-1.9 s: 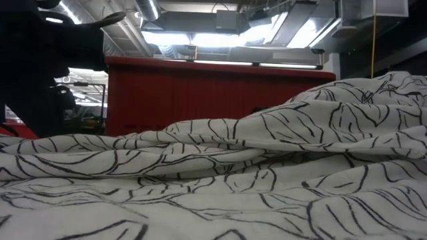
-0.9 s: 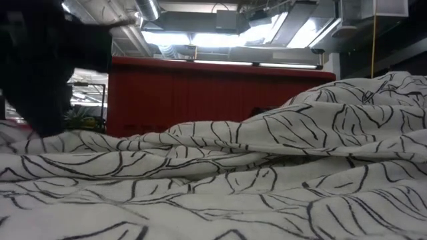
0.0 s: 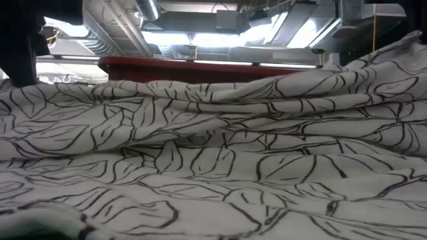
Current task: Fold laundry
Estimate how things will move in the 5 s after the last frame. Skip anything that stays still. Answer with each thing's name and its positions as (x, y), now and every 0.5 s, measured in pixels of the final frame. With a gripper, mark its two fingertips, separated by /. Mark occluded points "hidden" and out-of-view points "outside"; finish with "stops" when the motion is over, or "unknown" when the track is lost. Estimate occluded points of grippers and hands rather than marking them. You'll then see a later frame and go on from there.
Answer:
white leaf-print cloth: (222, 153) (234, 162) (242, 167) (242, 167) (242, 167) (236, 157) (234, 154) (233, 153) (235, 154) (236, 156) (233, 156)
left gripper: (30, 88)/(18, 87) (74, 123)/(43, 124) (106, 144)/(60, 147) (121, 145)/(63, 149) (131, 145)/(97, 148) (122, 109)/(110, 111) (120, 84)/(112, 86) (121, 69)/(114, 71) (125, 76)/(119, 78) (121, 76)/(114, 78) (102, 74)/(96, 77)
right gripper: (419, 39)/(426, 43) (420, 39)/(426, 43) (421, 39)/(426, 43) (421, 39)/(426, 43) (421, 39)/(426, 43) (400, 32)/(409, 36) (361, 40)/(369, 42) (326, 50)/(333, 51) (323, 54)/(330, 54) (329, 54)/(336, 55) (350, 54)/(357, 56)

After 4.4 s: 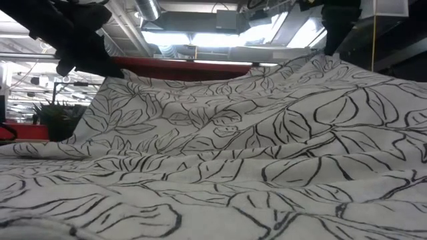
white leaf-print cloth: (237, 155) (234, 156) (235, 160) (240, 166) (244, 172) stops
left gripper: (125, 76)/(118, 79) (106, 74)/(100, 77) (79, 88)/(71, 91) (46, 112)/(36, 114) (13, 137)/(0, 137) (53, 134)/(19, 136) (88, 144)/(59, 145) (57, 146)/(49, 147) (66, 141)/(57, 143) stops
right gripper: (325, 55)/(332, 55) (346, 54)/(353, 56) outside outside outside outside (415, 90)/(426, 90) (404, 103)/(418, 103) (408, 95)/(420, 95) (410, 96)/(422, 96) (410, 107)/(423, 107)

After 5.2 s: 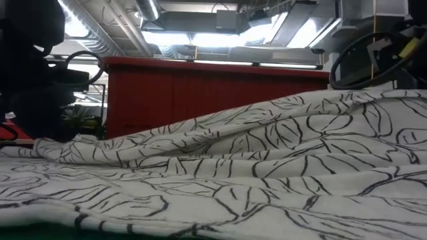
right gripper: (410, 108)/(423, 108) (407, 95)/(420, 95) outside outside outside outside outside outside outside outside outside

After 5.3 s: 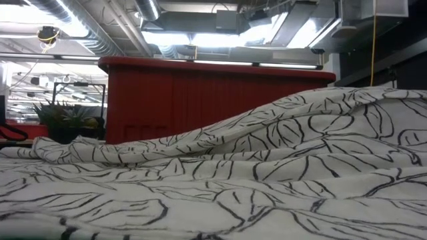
white leaf-print cloth: (244, 176) (223, 147) (219, 105) (219, 109) (221, 123) (233, 128) (240, 132) stops
left gripper: outside outside outside (43, 77)/(33, 77) (64, 114)/(54, 114) (69, 133)/(57, 133) (70, 141)/(57, 141) (64, 133)/(52, 133) (54, 145)/(44, 147) (37, 159)/(24, 159) (20, 154)/(7, 155)
right gripper: outside outside outside outside (401, 69)/(412, 70) (397, 82)/(412, 83) (395, 90)/(412, 91) outside outside outside outside

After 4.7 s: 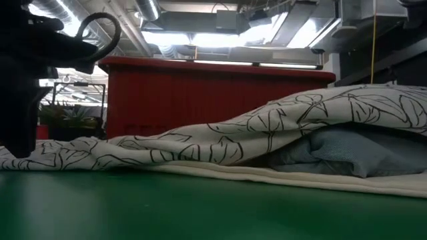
white leaf-print cloth: (240, 132) (240, 132) (240, 132) (237, 139) (234, 141) stops
left gripper: (29, 157)/(17, 157) (13, 153)/(0, 154) (57, 145)/(45, 147) (33, 164)/(15, 165) (22, 156)/(4, 157) (17, 137)/(1, 138) (16, 110)/(2, 110) (19, 114)/(2, 114) (28, 152)/(0, 152) (35, 151)/(6, 151) (35, 150)/(18, 150)

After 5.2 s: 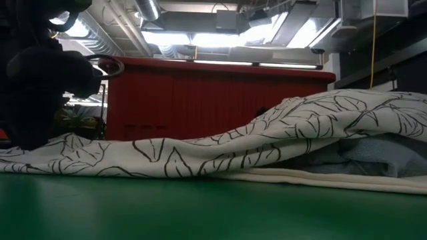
white leaf-print cloth: (234, 142) (221, 132) (273, 115) (312, 104) (337, 100) (344, 103) (340, 113) (340, 113) (337, 117) stops
left gripper: (35, 149)/(24, 150) (86, 72)/(74, 72) (190, 0)/(180, 0) outside outside (424, 3)/(415, 7) (426, 52)/(420, 57) (426, 47)/(423, 57) (426, 27)/(426, 40) (365, 29)/(350, 37) (333, 60)/(319, 73)

